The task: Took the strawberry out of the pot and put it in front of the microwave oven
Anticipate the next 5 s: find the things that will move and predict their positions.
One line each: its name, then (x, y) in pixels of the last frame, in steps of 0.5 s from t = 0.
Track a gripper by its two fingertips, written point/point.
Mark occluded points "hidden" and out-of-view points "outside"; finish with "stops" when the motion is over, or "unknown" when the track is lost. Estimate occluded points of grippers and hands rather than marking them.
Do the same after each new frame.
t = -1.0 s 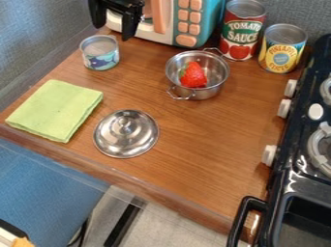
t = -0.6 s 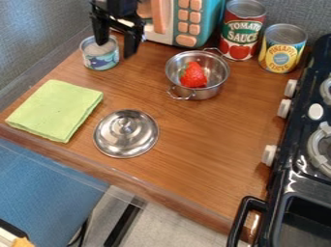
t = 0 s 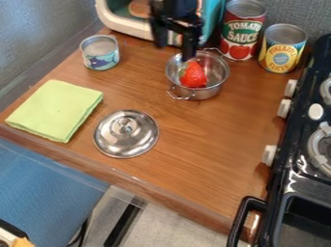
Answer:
red strawberry: (193, 75) (193, 76) (189, 80) (181, 79) (183, 79) (189, 79) (194, 79) (194, 79) (190, 78) (197, 65) (160, 21)
black robot gripper: (161, 46)/(188, 60) (188, 60)/(214, 73) (188, 72)/(210, 83) (190, 69)/(201, 73) (187, 67)/(200, 72) (183, 65)/(201, 74) (179, 64)/(202, 77) (177, 69)/(203, 82) (177, 80)/(204, 90) (186, 69)/(212, 79) (149, 25)/(175, 36)

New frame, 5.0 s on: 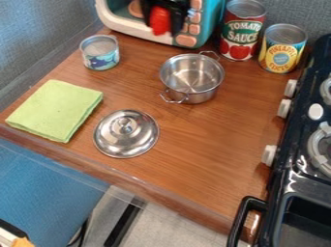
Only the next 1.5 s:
red strawberry: (160, 21) (144, 41) (138, 56) (141, 49)
black robot gripper: (149, 25)/(175, 36) (132, 45)/(157, 55) (125, 58)/(150, 70) (122, 51)/(149, 62)

